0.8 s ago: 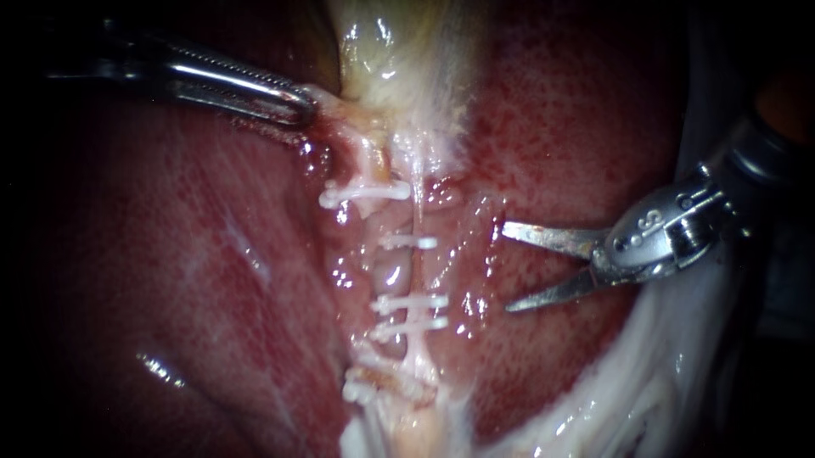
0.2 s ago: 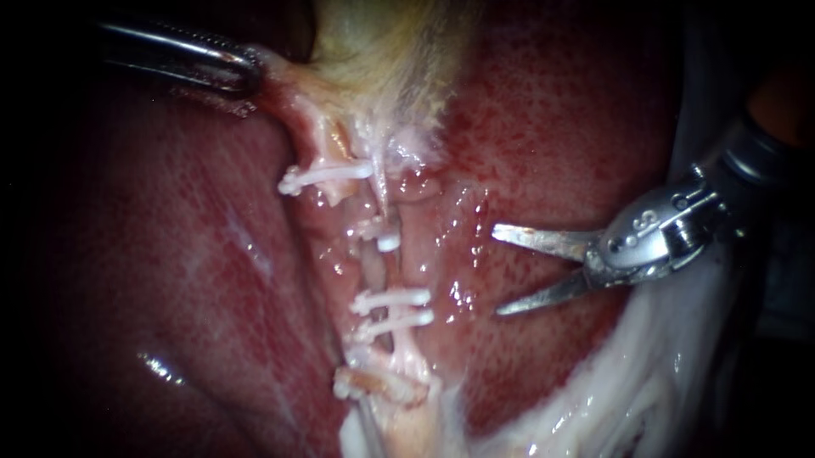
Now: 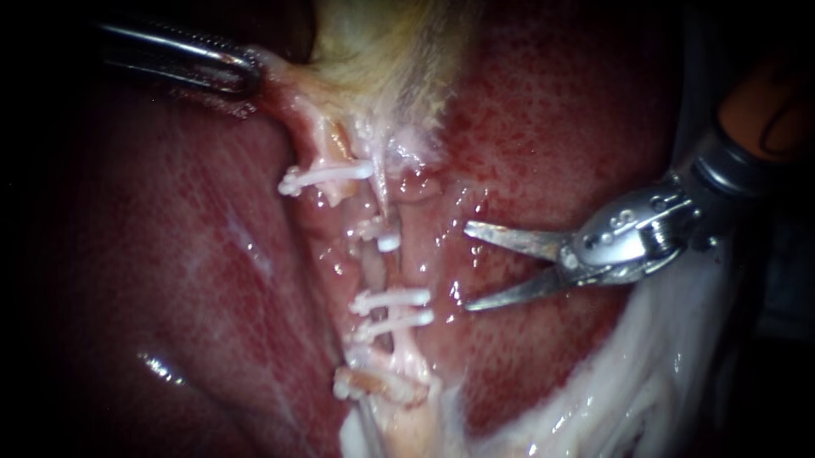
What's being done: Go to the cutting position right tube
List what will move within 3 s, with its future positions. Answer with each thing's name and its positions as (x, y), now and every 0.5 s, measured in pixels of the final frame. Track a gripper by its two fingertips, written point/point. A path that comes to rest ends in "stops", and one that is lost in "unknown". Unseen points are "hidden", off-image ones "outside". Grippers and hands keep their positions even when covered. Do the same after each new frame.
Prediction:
thin tube with white clips: (392, 265) (392, 265) (379, 266) (384, 266) (389, 266) (378, 268) (376, 268)
right gripper: (465, 228)/(467, 307) (419, 232)/(414, 299) (387, 252)/(386, 315) (357, 255)/(366, 314) (350, 261)/(362, 319) (313, 269)/(331, 325) (288, 270)/(307, 325)

